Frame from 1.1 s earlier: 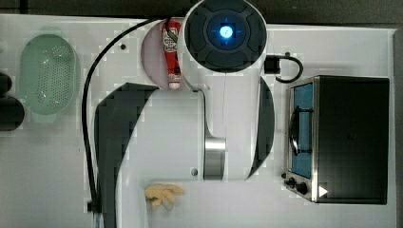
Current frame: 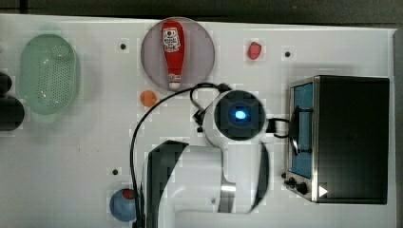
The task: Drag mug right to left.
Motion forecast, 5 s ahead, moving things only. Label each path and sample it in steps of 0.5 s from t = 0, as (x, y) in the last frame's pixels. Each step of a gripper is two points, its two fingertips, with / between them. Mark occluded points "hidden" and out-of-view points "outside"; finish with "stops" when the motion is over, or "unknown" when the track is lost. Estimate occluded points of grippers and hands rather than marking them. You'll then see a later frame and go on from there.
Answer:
green mug: hidden (227, 147) (227, 147) (227, 147) (214, 145) (198, 143) (181, 141) (164, 140) (149, 139) (130, 137) (113, 135)
gripper: (231, 148)/(205, 125) (224, 150)/(197, 141) (222, 145)/(196, 140) (213, 149)/(202, 147) (197, 143)/(189, 143) (183, 140)/(174, 140) (165, 143)/(157, 144) (146, 138)/(137, 139) (130, 137)/(121, 137) (113, 135)/(104, 136) (97, 136)/(89, 136)

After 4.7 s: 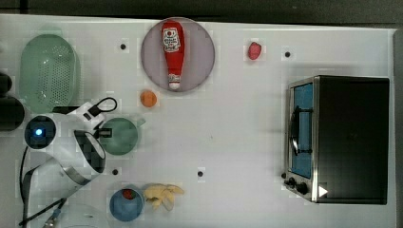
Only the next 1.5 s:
green mug: (120, 135) (109, 135) stops
gripper: (103, 133)/(95, 133) (94, 137)/(84, 137) (95, 137)/(72, 137) (64, 114)/(29, 112)

